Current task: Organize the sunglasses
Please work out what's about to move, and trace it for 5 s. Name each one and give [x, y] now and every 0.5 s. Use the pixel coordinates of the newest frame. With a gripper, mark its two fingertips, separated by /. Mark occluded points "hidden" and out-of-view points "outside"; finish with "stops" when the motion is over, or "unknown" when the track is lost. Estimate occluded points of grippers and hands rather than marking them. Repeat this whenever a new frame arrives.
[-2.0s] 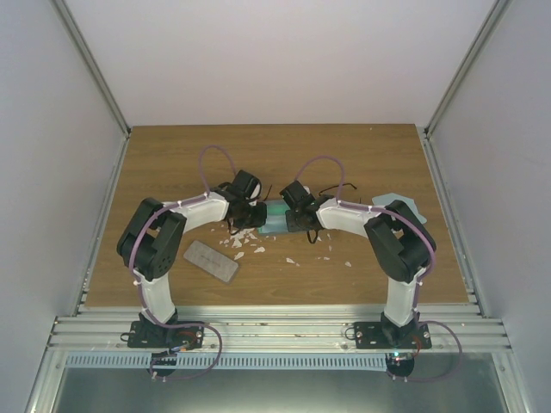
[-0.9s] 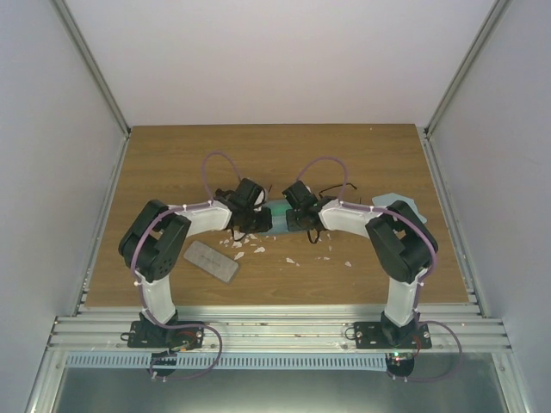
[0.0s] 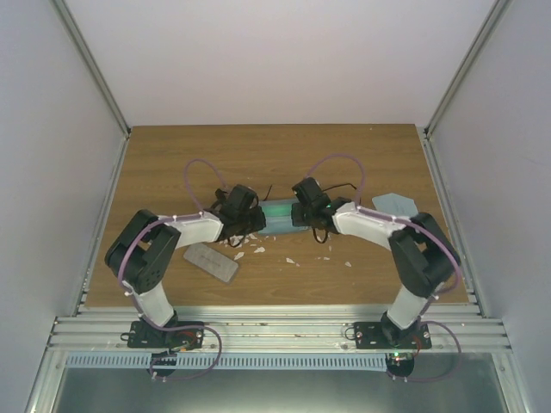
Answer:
round dark sunglasses: [339, 205] [339, 205] [339, 205] [337, 194] [323, 179] [286, 179] [275, 183] [277, 185] [275, 183] [280, 188] [280, 194]
robot's left gripper: [261, 221]/[265, 220] [240, 204]/[255, 201] [229, 225]/[244, 223] [232, 230]/[247, 226] [250, 217]/[263, 210] [269, 204]/[280, 197] [268, 197]/[274, 192] [273, 197]/[273, 196] [264, 189]/[265, 189] [276, 192]/[277, 192] [277, 195]/[277, 195]
robot's right gripper: [299, 213]/[303, 212] [336, 214]/[355, 217] [348, 221]/[361, 226] [349, 216]/[350, 216] [338, 193]/[338, 193] [303, 194]/[303, 194] [296, 197]/[296, 197] [287, 195]/[299, 195] [313, 193]/[326, 194] [290, 202]/[301, 201] [310, 196]/[322, 196]

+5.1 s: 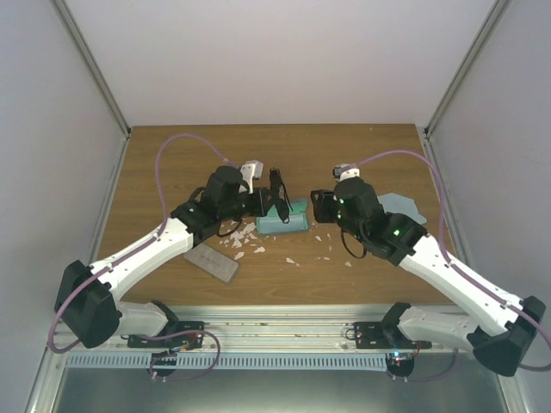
round dark sunglasses: [280, 195] [276, 209] [274, 215] [277, 212] [278, 213] [281, 213] [282, 214] [283, 217] stops
robot's left gripper: [277, 196]/[278, 196] [274, 211]/[274, 211] [272, 216]/[273, 216] [275, 212]/[275, 212] [278, 213]/[278, 213] [279, 211]/[279, 211] [277, 212]/[278, 212] [279, 215]/[284, 219] [280, 219]/[287, 224] [279, 213]/[290, 218] [256, 219]/[268, 220]
robot's right gripper: [312, 194]/[324, 194] [311, 225]/[316, 225] [306, 240]/[309, 240] [308, 224]/[311, 224] [307, 218]/[315, 218] [295, 212]/[302, 213] [287, 209]/[293, 210] [288, 215]/[294, 217] [290, 218]/[296, 219] [290, 219]/[294, 221] [291, 224]/[293, 225]

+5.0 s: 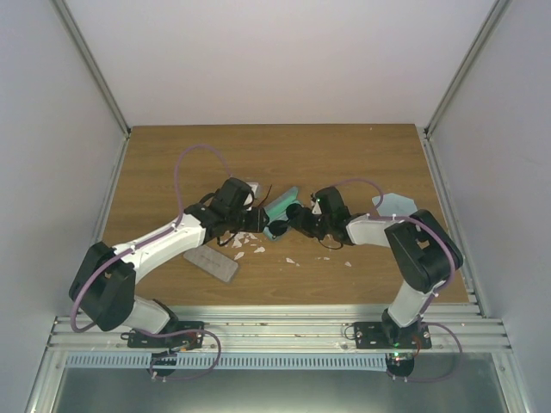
robot's left gripper: [257, 219]/[269, 220] [254, 220]/[266, 219] [254, 219]/[266, 219] [259, 201]/[272, 200] [266, 202]/[276, 201] [274, 205]/[279, 205] [278, 208]/[285, 207] [278, 209]/[286, 208] [284, 222]/[294, 221] [254, 200]/[271, 198] [226, 219]/[245, 218]
robot's right gripper: [291, 223]/[293, 225] [290, 224]/[290, 224] [289, 224]/[289, 224] [305, 213]/[310, 215] [302, 233]/[305, 233] [293, 232]/[294, 232] [292, 232]/[292, 232] [300, 233]/[300, 233] [299, 231]/[299, 231] [298, 213]/[323, 216] [274, 207]/[304, 206]

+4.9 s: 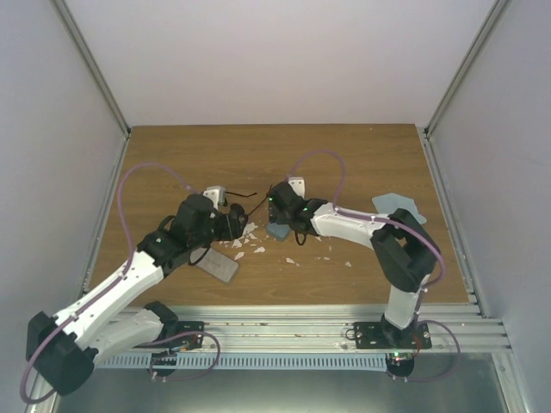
blue-gray glasses case: [287, 217] [284, 218] [288, 217] [290, 216] [313, 196] [333, 182] stops
light gray glasses case: [211, 261] [211, 261] [211, 261] [211, 261] [211, 261] [211, 261] [211, 261] [211, 261] [211, 261] [236, 253] [270, 244]
robot's left gripper: [228, 218]/[247, 217] [221, 228]/[241, 226] [222, 231]/[242, 229] [224, 234]/[243, 231] [226, 234]/[245, 232] [229, 231]/[248, 228] [224, 214]/[247, 211] [193, 179]/[224, 175] [188, 184]/[220, 180] [188, 185]/[220, 180] [209, 190]/[238, 188]
robot's right gripper: [275, 207]/[306, 206] [274, 214]/[303, 210] [284, 234]/[311, 229] [287, 234]/[307, 231] [313, 198]/[334, 199] [325, 195]/[345, 194] [321, 186]/[350, 186] [233, 259]/[256, 239] [212, 285]/[229, 259] [217, 280]/[230, 263] [263, 258]/[281, 246]

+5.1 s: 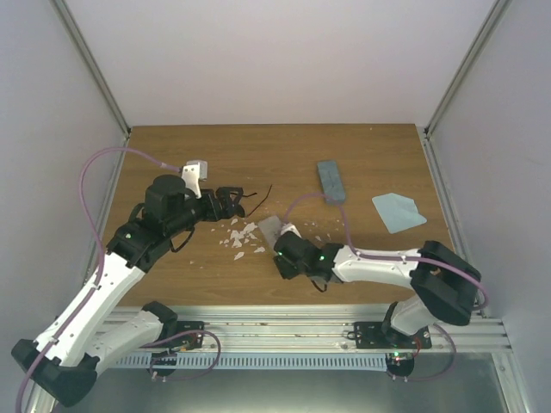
light gray glasses case: [280, 241] [286, 244] [293, 248] [276, 224] [262, 209] [260, 204] [264, 198] [267, 193] [270, 199] [277, 213] [284, 227]
robot's left gripper: [213, 191]/[241, 190] [214, 192]/[243, 190] [215, 205]/[243, 202] [234, 217]/[254, 212] [256, 206]/[263, 205] [258, 199]/[261, 200] [262, 196]/[265, 202] [256, 190]/[265, 199] [236, 193]/[256, 198] [230, 212]/[253, 212] [232, 215]/[255, 214]
robot's right gripper: [278, 261]/[297, 251] [288, 269]/[314, 256] [290, 264]/[308, 255] [276, 237]/[292, 232] [266, 225]/[270, 223] [270, 219]/[269, 219] [285, 207]/[280, 210] [292, 193]/[286, 199] [287, 197]/[288, 202] [292, 227]/[301, 232] [292, 232]/[302, 235]

